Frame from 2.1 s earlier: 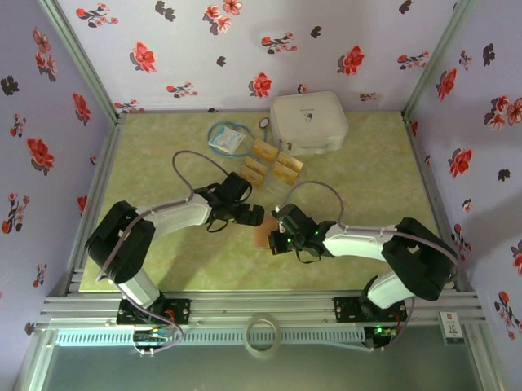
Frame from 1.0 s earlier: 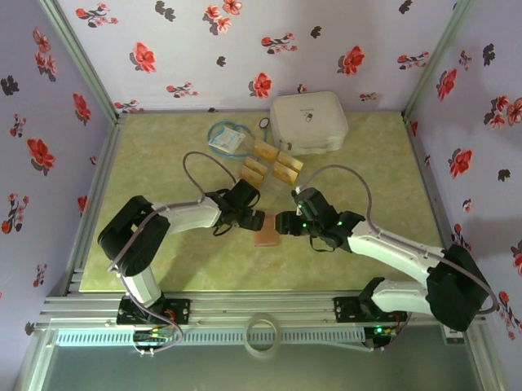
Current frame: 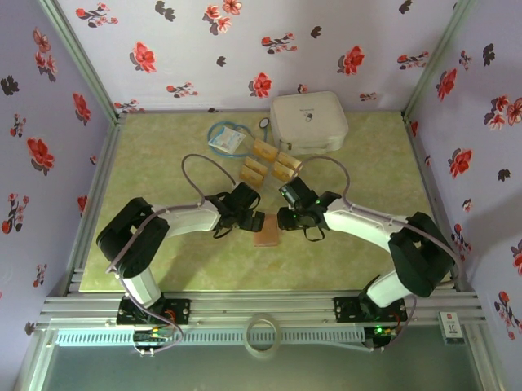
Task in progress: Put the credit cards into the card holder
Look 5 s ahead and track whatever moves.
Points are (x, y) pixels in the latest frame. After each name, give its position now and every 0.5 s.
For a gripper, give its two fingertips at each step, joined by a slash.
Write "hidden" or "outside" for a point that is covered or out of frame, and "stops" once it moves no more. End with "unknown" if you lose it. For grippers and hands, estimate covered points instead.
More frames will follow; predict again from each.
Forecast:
robot's right gripper: (284, 221)/(292, 220) (287, 222)/(289, 222) (285, 222)/(287, 222) (286, 222)/(287, 222) (282, 222)/(282, 222) (270, 221)/(270, 221) (267, 222)/(267, 222) (267, 224)/(267, 224) (268, 225)/(268, 225) stops

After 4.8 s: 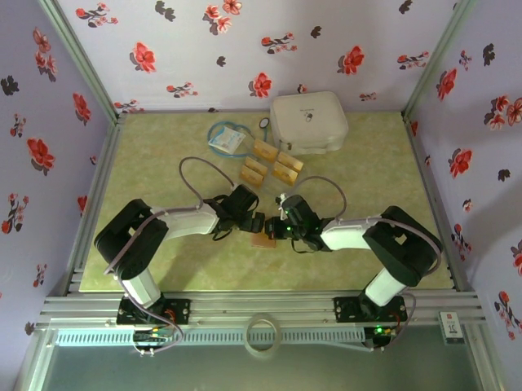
brown leather card holder: (264, 231) (264, 232) (265, 236) (267, 240) (268, 244) stops
robot's left gripper: (231, 215)/(257, 220) (230, 215)/(257, 221) (223, 221)/(250, 227) (223, 229)/(250, 235) (223, 229)/(250, 235) (223, 229)/(250, 235) (226, 230)/(253, 235) stops
robot's right gripper: (266, 228)/(266, 228) (265, 228)/(265, 228) (265, 229)/(265, 229) (268, 234)/(268, 234) (270, 240)/(270, 240) (268, 240)/(268, 240) (267, 239)/(267, 239) (265, 238)/(265, 238) (273, 242)/(273, 242) (275, 242)/(280, 241) (273, 238)/(283, 236)

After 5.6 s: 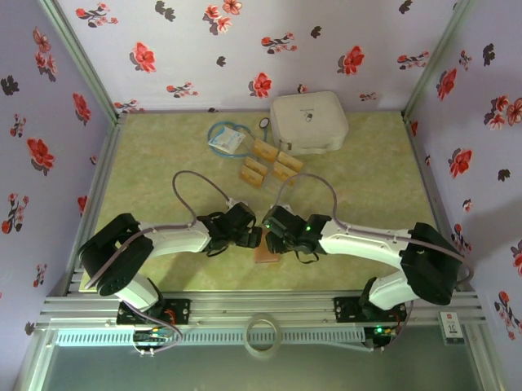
robot's right gripper: (273, 241)/(285, 238) (273, 240)/(280, 238) (276, 240)/(279, 239) (277, 238)/(277, 238) (273, 235)/(273, 235) (271, 236)/(271, 236) (270, 237)/(270, 237) (271, 237)/(271, 237) (269, 238)/(269, 238) stops

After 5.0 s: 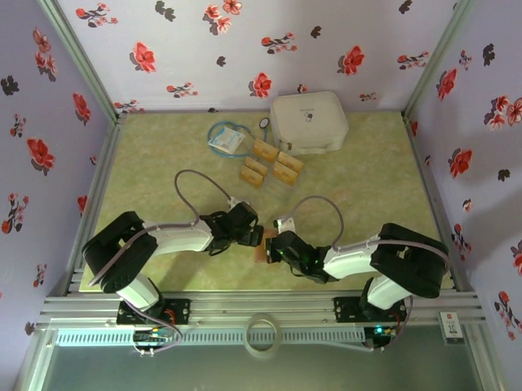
brown leather card holder: (267, 246) (267, 246) (266, 247) (274, 253) stops
robot's left gripper: (229, 227)/(256, 232) (229, 227)/(256, 232) (229, 231)/(256, 236) (229, 231)/(256, 235) (231, 232)/(257, 237) (236, 237)/(263, 245) (239, 239)/(265, 248) stops
robot's right gripper: (269, 241)/(269, 241) (268, 241)/(268, 241) (267, 241)/(267, 241) (277, 246)/(277, 246) (280, 245)/(280, 245) (281, 243)/(281, 243) (282, 246)/(282, 246) (281, 246)/(281, 246) stops

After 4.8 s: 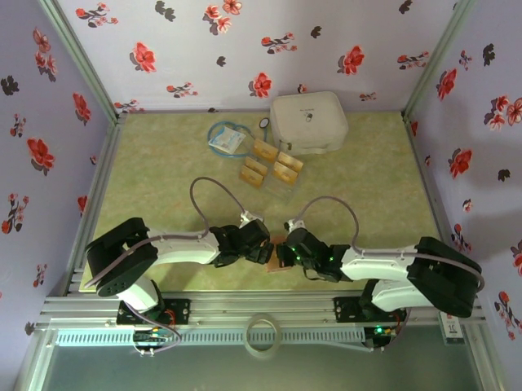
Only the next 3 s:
robot's left gripper: (239, 239)/(266, 248) (239, 239)/(266, 247) (239, 238)/(266, 245) (216, 203)/(244, 204) (138, 186)/(169, 178) (137, 193)/(166, 189) (145, 185)/(173, 183)
robot's right gripper: (279, 248)/(279, 248) (278, 250)/(278, 250) (276, 248)/(281, 247) (265, 222)/(291, 218) (349, 178)/(380, 188) (366, 190)/(394, 201) (359, 182)/(386, 190)

